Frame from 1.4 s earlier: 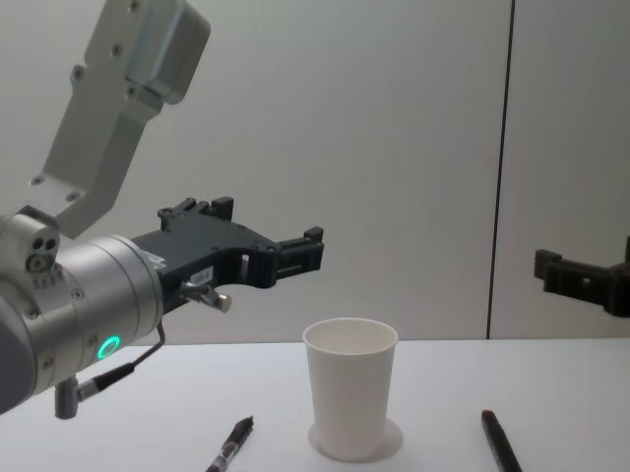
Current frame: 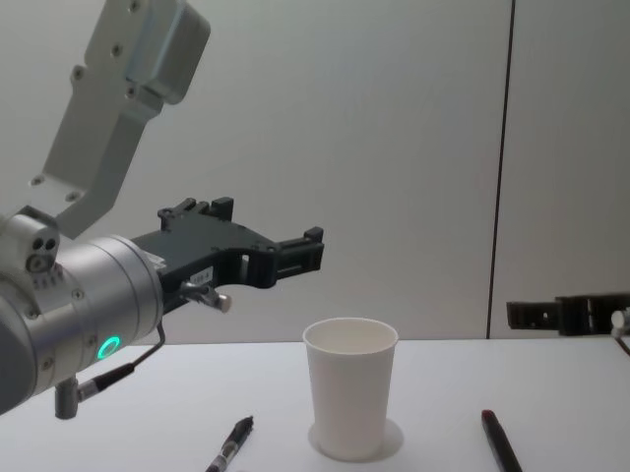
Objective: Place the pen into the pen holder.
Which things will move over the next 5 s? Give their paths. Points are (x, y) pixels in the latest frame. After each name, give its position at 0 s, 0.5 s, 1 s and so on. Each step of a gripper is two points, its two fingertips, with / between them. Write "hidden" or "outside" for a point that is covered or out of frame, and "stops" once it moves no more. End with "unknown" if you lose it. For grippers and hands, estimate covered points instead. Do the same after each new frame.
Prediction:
black marker with red ends: (503, 450) (503, 450) (503, 450) (503, 450) (503, 450) (503, 450) (503, 450) (503, 450) (512, 451) (513, 438) (508, 408)
right gripper: (513, 314)/(593, 308) (493, 337)/(570, 327) (476, 361)/(546, 350) (476, 385)/(541, 374) (473, 397)/(537, 384) (469, 407)/(530, 391) (469, 418)/(518, 403) (477, 428)/(505, 418) (487, 433)/(502, 426) (483, 413)/(497, 408) (475, 375)/(490, 370)

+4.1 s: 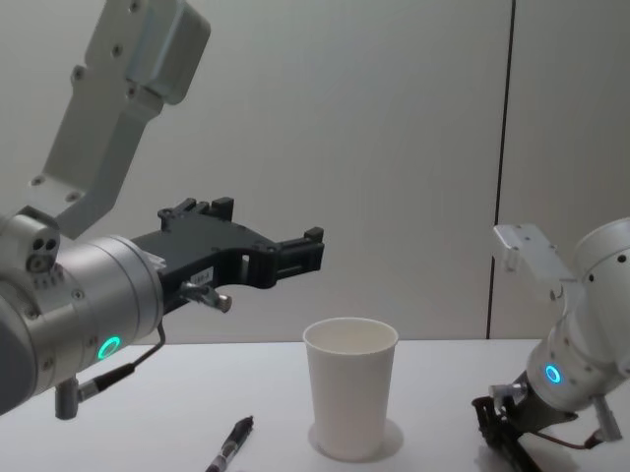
black marker with red ends: (515, 451) (513, 435) (505, 398) (487, 342) (457, 285) (416, 243) (375, 235) (356, 247) (349, 264) (342, 310) (333, 364)
right gripper: (489, 434)/(502, 428) (482, 408)/(496, 403) (473, 363)/(488, 359) (457, 305)/(473, 300) (430, 246)/(445, 241) (392, 203)/(409, 197) (353, 194)/(371, 189) (333, 206)/(352, 201) (328, 223)/(347, 218) (308, 241)/(350, 230) (304, 245)/(365, 231)

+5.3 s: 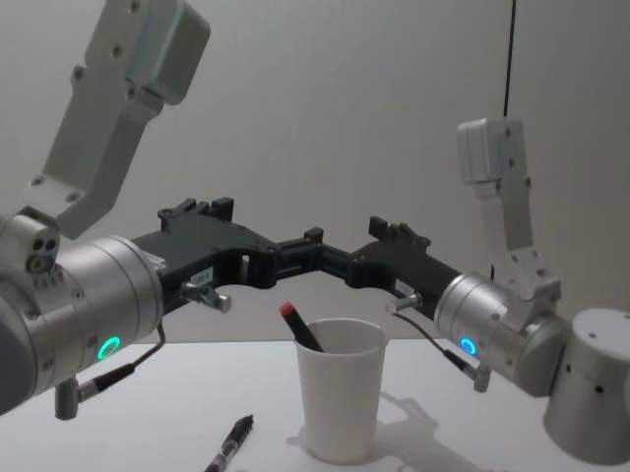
left gripper: (224, 206)/(315, 237) (224, 206)/(315, 237) (224, 206)/(315, 237) (224, 206)/(315, 237) (224, 206)/(315, 237) (224, 206)/(315, 237) (224, 213)/(314, 244) (207, 253)/(297, 281) (174, 323)/(263, 346) (146, 389)/(232, 406) (136, 418)/(219, 435)
right gripper: (313, 240)/(376, 226) (342, 238)/(406, 224) (384, 244)/(450, 231) (432, 260)/(502, 245) (475, 278)/(549, 259) (498, 289)/(574, 267) (512, 296)/(589, 272) stops

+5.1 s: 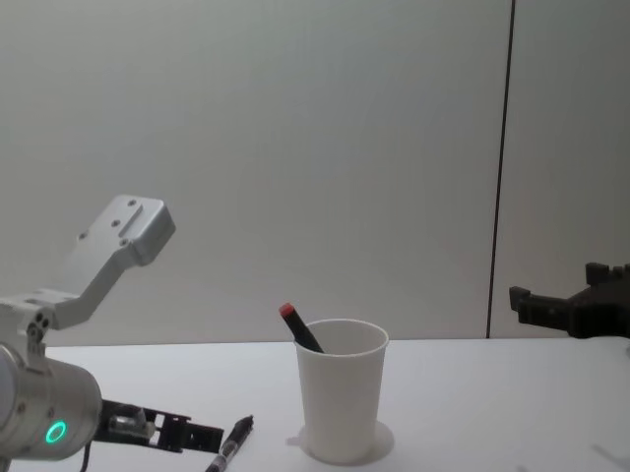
black and clear retractable pen: (225, 453) (225, 453) (225, 453) (225, 453) (226, 453) (227, 454) (224, 446) (208, 401) (192, 356) (227, 331) (275, 312)
left gripper: (135, 422)/(217, 440) (145, 432)/(226, 451) (155, 442)/(236, 462) (168, 452)/(242, 470) (193, 462)/(234, 470) (209, 469)/(220, 470) (205, 463)/(216, 464) (185, 421)/(198, 424) (164, 379)/(180, 384) (196, 354)/(211, 361) (240, 334)/(254, 343)

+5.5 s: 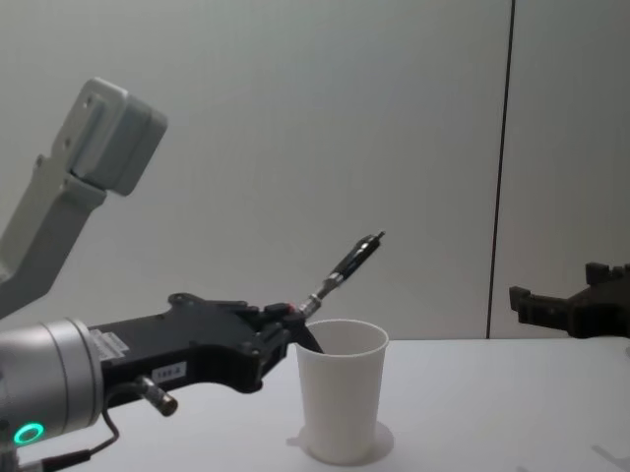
black and clear retractable pen: (323, 292) (371, 291) (417, 297) (440, 301) (447, 302) stops
left gripper: (283, 314)/(297, 324) (328, 311)/(343, 325) (369, 317)/(383, 333) (389, 322)/(404, 339) (395, 322)/(409, 340) stops
right gripper: (516, 298)/(594, 273) (516, 298)/(594, 273) (516, 298)/(594, 273) (518, 298)/(596, 273) (531, 296)/(606, 273) (542, 306)/(611, 282) (552, 320)/(613, 296) (551, 322)/(604, 307) (548, 312)/(593, 312) (522, 282)/(557, 303) (491, 265)/(531, 302)

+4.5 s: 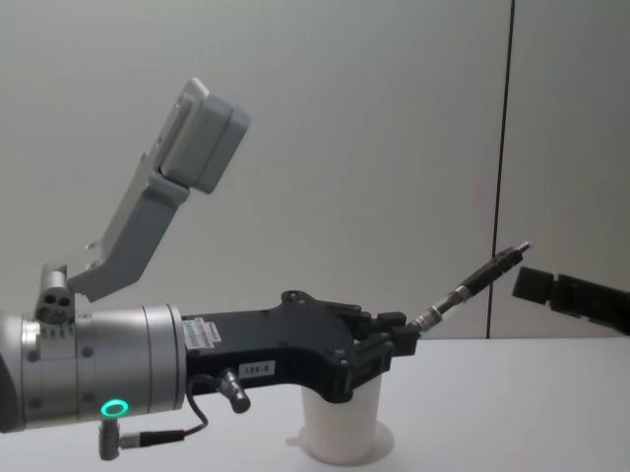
black and clear retractable pen: (449, 302) (449, 302) (449, 302) (449, 302) (447, 296) (448, 294) (452, 296) (454, 290) (445, 253) (430, 225) (400, 228)
left gripper: (398, 323)/(412, 340) (398, 323)/(412, 340) (398, 323)/(412, 340) (398, 323)/(412, 340) (398, 322)/(412, 340) (394, 317)/(419, 346) (386, 310)/(431, 358) (379, 305)/(440, 367) stops
right gripper: (522, 282)/(557, 303) (491, 265)/(531, 302) (469, 261)/(514, 303) (467, 260)/(502, 297) (481, 248)/(496, 269) (490, 242)/(496, 255) (494, 242)/(499, 254) (495, 234)/(500, 245) (483, 197)/(488, 207) (464, 168)/(469, 177) (425, 171)/(431, 178)

